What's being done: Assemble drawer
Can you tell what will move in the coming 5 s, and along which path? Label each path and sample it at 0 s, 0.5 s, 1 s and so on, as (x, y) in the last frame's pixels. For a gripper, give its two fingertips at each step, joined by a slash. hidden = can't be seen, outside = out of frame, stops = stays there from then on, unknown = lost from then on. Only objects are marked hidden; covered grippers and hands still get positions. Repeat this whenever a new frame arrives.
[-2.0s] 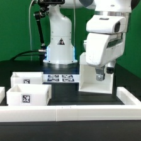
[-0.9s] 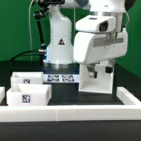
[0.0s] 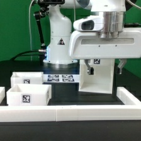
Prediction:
white drawer housing: (97, 73) (97, 73) (97, 73) (97, 73) (97, 73) (97, 73) (97, 73) (96, 73) (95, 73) (93, 77) (96, 81)
gripper: (93, 74)/(116, 73) (95, 66)/(118, 66) (100, 51)/(121, 51) (100, 51)/(122, 51) (104, 52)/(124, 52) (105, 60)/(125, 60) (110, 61)/(116, 61) (113, 61)/(114, 61) (113, 61)/(114, 61) (110, 65)/(111, 65) (115, 68)/(117, 68)

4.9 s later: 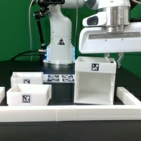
white drawer housing: (95, 81) (98, 84) (98, 85) (98, 84) (99, 83) (102, 83) (109, 84) (112, 86) (113, 86) stops
gripper: (114, 67)/(115, 67) (117, 69)/(119, 69) (118, 70)/(119, 70) (118, 70)/(120, 70) (112, 71)/(113, 71) (115, 70)/(116, 70) (118, 72)/(118, 72) (120, 75)/(120, 75) (119, 75)/(122, 77) (113, 67)/(127, 67) (105, 57)/(125, 54)

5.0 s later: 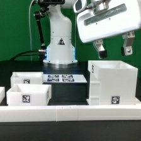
white drawer with knob: (29, 96) (29, 96) (29, 96) (29, 96) (29, 96) (29, 96) (29, 96) (28, 96) (25, 95) (22, 95) (23, 93)
gripper: (105, 57)/(125, 54) (92, 58)/(118, 55) (82, 62)/(109, 59) (48, 65)/(73, 62) (35, 71)/(60, 70) (32, 78)/(56, 78) (31, 89)/(55, 89) (31, 96)/(54, 97) (32, 97)/(52, 97) (39, 97)/(43, 97) (40, 97)/(42, 97)

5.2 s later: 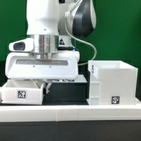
white drawer with knob: (23, 92) (25, 87) (27, 87) (31, 87) (37, 89) (46, 91) (56, 93) (54, 94) (57, 95) (61, 96) (65, 96)
gripper: (41, 93)/(43, 94) (40, 88)/(42, 88) (40, 88)/(41, 88) (40, 87)/(41, 87) (44, 88)/(45, 88) (45, 89)/(46, 88) (55, 90)/(55, 89) (54, 90)/(54, 89) (47, 90)/(47, 90) (54, 92)/(54, 91) (56, 93)/(56, 92)

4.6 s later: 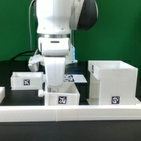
white drawer with knob: (61, 96) (66, 96) (72, 97) (76, 98) (79, 98) (80, 98) (81, 98) (80, 98) (81, 98) (83, 98) (84, 98)
gripper: (54, 92)/(54, 92) (59, 93)/(58, 93) (68, 94)/(68, 94) (68, 95)/(68, 94) (71, 95)/(71, 94) (72, 95)/(72, 95) (73, 95)/(73, 95) (72, 95)/(72, 95) (73, 94)/(73, 94) (74, 95)/(74, 94) (74, 96)/(74, 96)

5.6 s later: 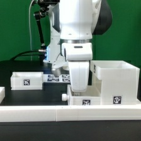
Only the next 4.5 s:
white drawer with knob: (85, 99) (87, 99) (89, 99) stops
gripper: (76, 96)/(76, 96) (77, 96)/(77, 95) (80, 96)/(80, 95) (81, 98)/(79, 94) (82, 98)/(79, 90) (78, 86)/(76, 79) (60, 92)/(58, 83) (51, 97)/(50, 88) (51, 101)/(51, 91) (62, 101)/(60, 91)

